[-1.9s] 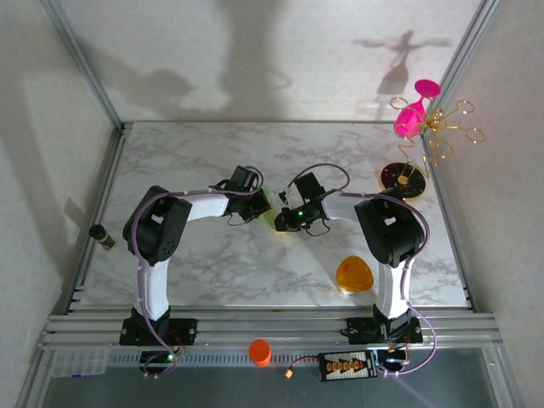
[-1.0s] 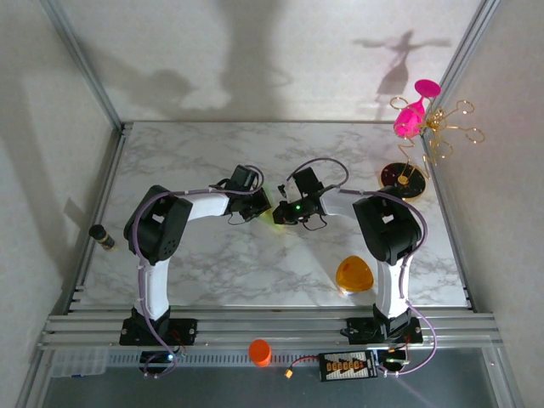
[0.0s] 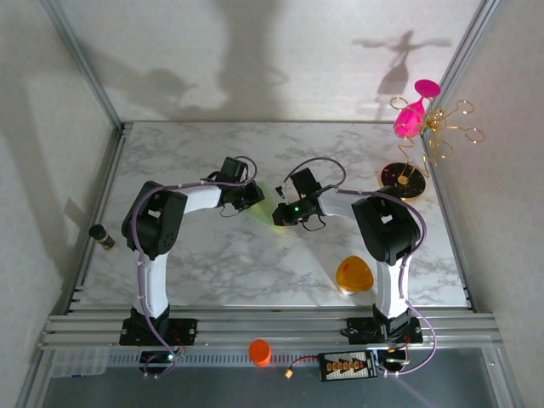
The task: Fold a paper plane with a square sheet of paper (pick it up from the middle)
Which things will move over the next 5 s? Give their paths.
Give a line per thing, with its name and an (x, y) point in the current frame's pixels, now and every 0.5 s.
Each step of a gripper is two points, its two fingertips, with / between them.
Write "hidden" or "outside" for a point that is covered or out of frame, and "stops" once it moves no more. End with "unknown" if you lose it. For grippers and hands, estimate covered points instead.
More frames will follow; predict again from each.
robot's left gripper: (260, 200)/(262, 199) (258, 198)/(260, 197) (244, 187)/(246, 186) (227, 177)/(228, 176) (257, 196)/(258, 195) (257, 200)/(257, 199) (256, 201)/(256, 200) (256, 200)/(256, 200) (257, 201)/(259, 199) (256, 205)/(256, 205) (255, 205)/(256, 205)
robot's right gripper: (275, 224)/(275, 224) (276, 224)/(276, 224) (276, 224)/(276, 224) (276, 225)/(276, 225) (278, 228)/(278, 228) (278, 229)/(279, 229) (270, 216)/(271, 216) (264, 217)/(264, 217) (264, 217)/(264, 217) (265, 218)/(265, 218) (279, 229)/(279, 229)

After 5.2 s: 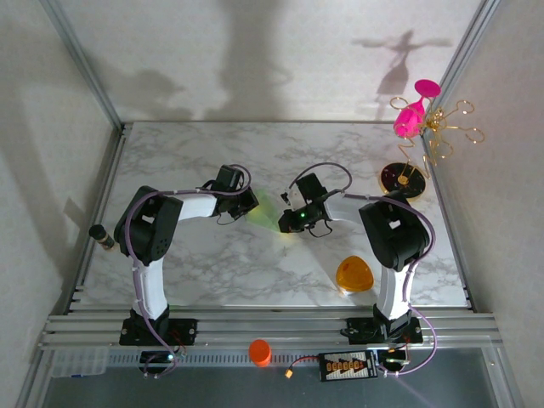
light green folded paper: (262, 209) (262, 209) (261, 209) (260, 208) (259, 209) (259, 209) (259, 209) (258, 204) (257, 197) (256, 190) (256, 187)
robot's left gripper: (255, 205)/(256, 205) (256, 205)/(256, 204) (256, 203)/(259, 202) (255, 202)/(258, 200) (236, 195)/(238, 193) (224, 190)/(229, 186) (225, 201)/(234, 190) (223, 203)/(237, 188) (226, 198)/(239, 180) (248, 189)/(256, 176) (254, 184)/(258, 177)
robot's right gripper: (280, 230)/(281, 230) (289, 234)/(290, 234) (276, 219)/(278, 219) (277, 227)/(279, 227) (278, 227)/(279, 227) (270, 218)/(276, 218) (263, 196)/(272, 195) (263, 204)/(267, 204) (262, 195)/(263, 195) (261, 177)/(261, 177) (260, 174)/(260, 174)

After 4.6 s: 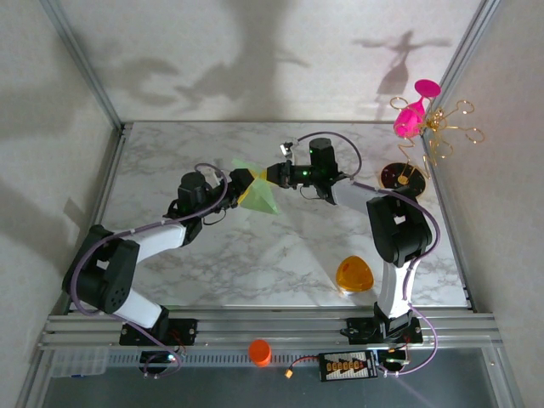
light green folded paper: (256, 189) (256, 187) (255, 185) (253, 187) (226, 182) (223, 191) (226, 201) (227, 203) (228, 206) stops
robot's left gripper: (249, 188)/(256, 176) (255, 182)/(258, 176) (257, 177)/(258, 175) (256, 180)/(256, 179) (231, 167)/(231, 167) (218, 180)/(218, 180) (222, 197)/(222, 197) (227, 201)/(232, 204) (266, 205)/(278, 207) (225, 197)/(231, 196) (224, 207)/(227, 206)
robot's right gripper: (261, 177)/(261, 177) (260, 174)/(260, 175) (260, 174)/(260, 175) (265, 168)/(267, 172) (297, 155)/(312, 158) (314, 160)/(337, 163) (315, 162)/(339, 165) (316, 163)/(339, 168) (319, 162)/(341, 168) (310, 169)/(332, 175) (304, 168)/(324, 175)

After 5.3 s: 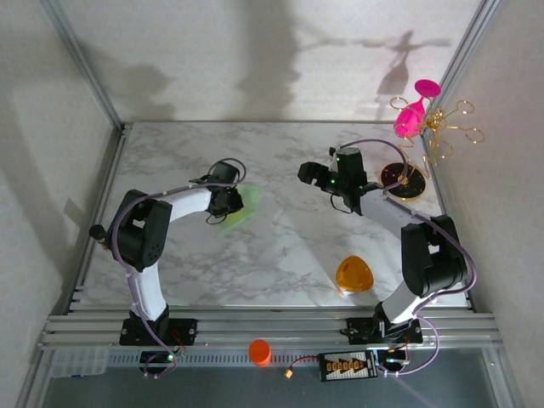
light green folded paper: (238, 206) (261, 212) (262, 210) (263, 210) (264, 210) (269, 212) (274, 214) (276, 214) stops
robot's left gripper: (233, 208)/(236, 207) (257, 215)/(259, 214) (258, 207)/(260, 206) (260, 217)/(261, 217) (263, 215)/(265, 213) (274, 221)/(276, 219) (271, 227)/(272, 226) (270, 222)/(270, 222) (270, 222)/(270, 222) (271, 217)/(272, 216) (266, 227)/(266, 227)
robot's right gripper: (302, 172)/(321, 179) (285, 193)/(298, 203) (272, 193)/(281, 198) (261, 193)/(264, 194) (266, 194)/(271, 196) (284, 201)/(289, 205) (285, 200)/(291, 205) (295, 197)/(304, 207) (290, 215)/(297, 221) stops

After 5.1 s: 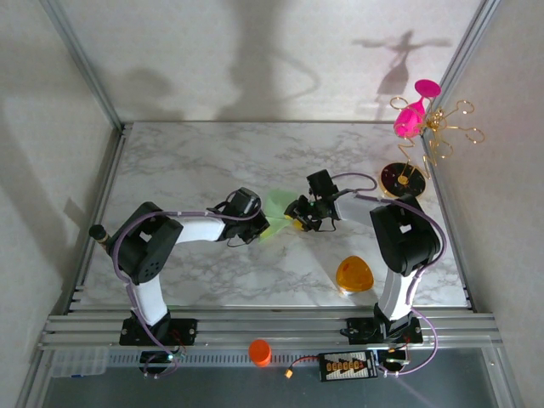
light green folded paper: (278, 212) (278, 211) (277, 211) (277, 211) (277, 211) (277, 211) (279, 207) (283, 202) (286, 202) stops
robot's left gripper: (266, 227)/(266, 227) (266, 226)/(266, 226) (266, 227)/(266, 226) (266, 226)/(266, 226) (266, 226)/(266, 226) (266, 226)/(266, 226) (263, 224)/(265, 222) (258, 204)/(274, 201) (262, 203)/(282, 216) (272, 210)/(282, 219) (275, 213)/(281, 218)
robot's right gripper: (287, 217)/(294, 224) (284, 218)/(291, 224) (280, 215)/(286, 219) (281, 219)/(287, 223) (281, 216)/(287, 219) (281, 218)/(285, 221) (283, 217)/(284, 217) (289, 206)/(290, 206) stops

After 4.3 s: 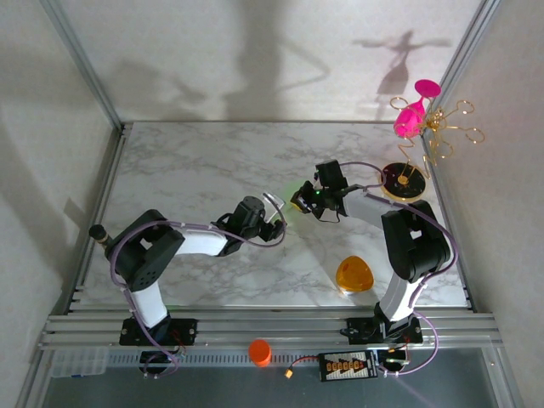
light green folded paper: (287, 203) (288, 205) (289, 207) (290, 208) (291, 209) (292, 210) (292, 211) (293, 212) (294, 212) (297, 210) (296, 207)
robot's left gripper: (269, 209)/(283, 221) (274, 211)/(282, 219) (279, 215)/(280, 216) (280, 218)/(281, 219) (281, 219)/(282, 221) (280, 219)/(284, 223) (280, 218)/(284, 224) (281, 221)/(283, 222) stops
robot's right gripper: (292, 203)/(292, 203) (291, 205)/(291, 206) (289, 205)/(293, 209) (291, 201)/(301, 212) (290, 203)/(298, 212) (292, 210)/(294, 212) (293, 211)/(294, 213) (293, 211)/(294, 213) (291, 205)/(303, 218) (300, 195)/(315, 211) (303, 194)/(317, 210)

